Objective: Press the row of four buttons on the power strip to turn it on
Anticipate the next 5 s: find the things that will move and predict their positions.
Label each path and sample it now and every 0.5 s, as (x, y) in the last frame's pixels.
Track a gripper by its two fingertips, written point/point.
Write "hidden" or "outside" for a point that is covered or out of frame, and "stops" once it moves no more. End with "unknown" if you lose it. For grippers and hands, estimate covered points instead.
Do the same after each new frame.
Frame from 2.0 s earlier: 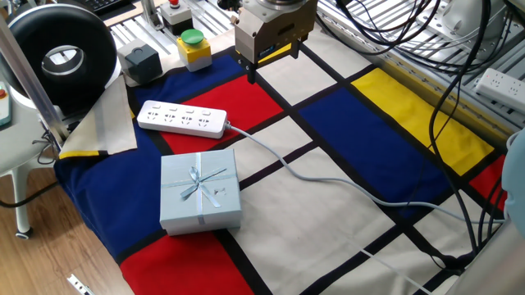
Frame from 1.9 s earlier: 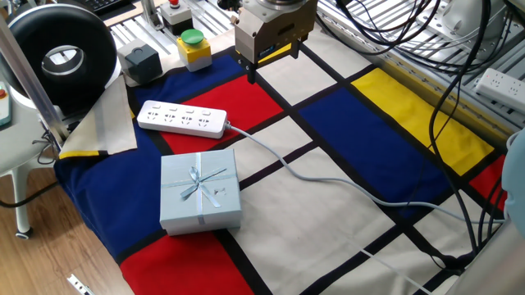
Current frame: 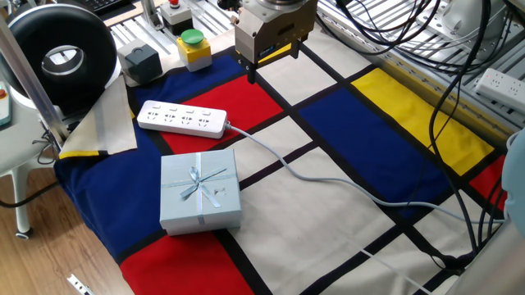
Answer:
gripper: (253, 82)/(293, 60) (253, 82)/(293, 60) (250, 68)/(268, 59) (253, 63)/(256, 62) (263, 68)/(265, 67) (262, 74)/(264, 72) (256, 84)/(258, 82) (255, 87)/(256, 84) (257, 91)/(259, 88) (261, 95)/(262, 92) (265, 95)/(267, 92)

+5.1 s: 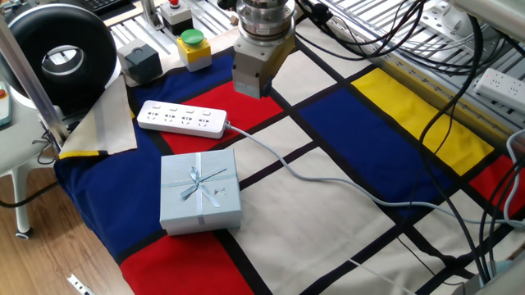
gripper: (265, 95)/(267, 92) (268, 95)/(270, 93) (257, 100)/(259, 98) (255, 106)/(257, 104) (240, 100)/(241, 98) (206, 105)/(208, 103) (203, 106)/(205, 104) (195, 98)/(197, 96) (202, 101)/(203, 98) (201, 113)/(203, 106) (197, 127)/(205, 108)

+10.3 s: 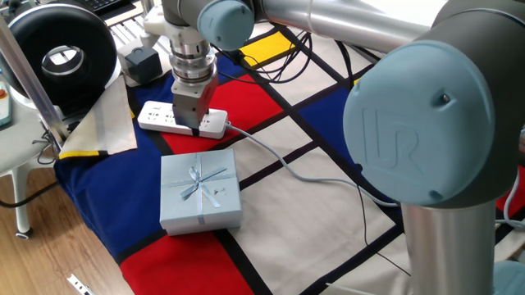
gripper: (195, 134)/(204, 114) (196, 135)/(205, 116) (197, 137)/(207, 117) (196, 136)/(206, 116) (191, 130)/(201, 110) (178, 130)/(189, 110) (176, 131)/(187, 112) (178, 133)/(189, 113) (178, 133)/(189, 113) (174, 130)/(186, 110) (164, 127)/(177, 108)

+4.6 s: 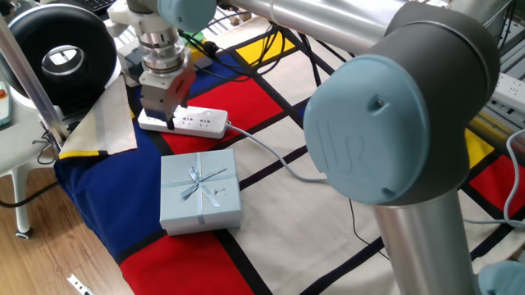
gripper: (171, 128)/(183, 109) (163, 127)/(175, 108) (161, 127)/(173, 108) (159, 129)/(172, 110) (159, 131)/(171, 112) (160, 125)/(173, 107) (154, 125)/(170, 103) (156, 122)/(173, 98) (164, 116)/(175, 97) (159, 116)/(170, 98) (146, 115)/(158, 98)

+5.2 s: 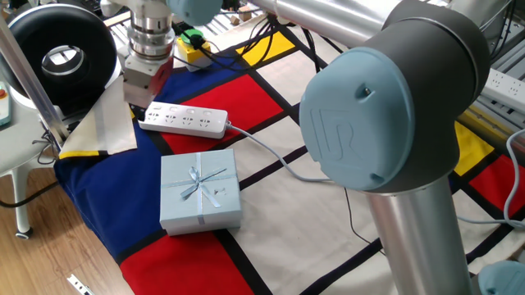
gripper: (140, 119)/(156, 96) (136, 124)/(152, 101) (138, 130)/(154, 107) (137, 131)/(153, 108) (138, 131)/(154, 109) (139, 132)/(155, 109) (139, 132)/(154, 110) (139, 125)/(155, 104) (136, 112)/(153, 91) (150, 93)/(167, 71) (166, 79)/(187, 57)

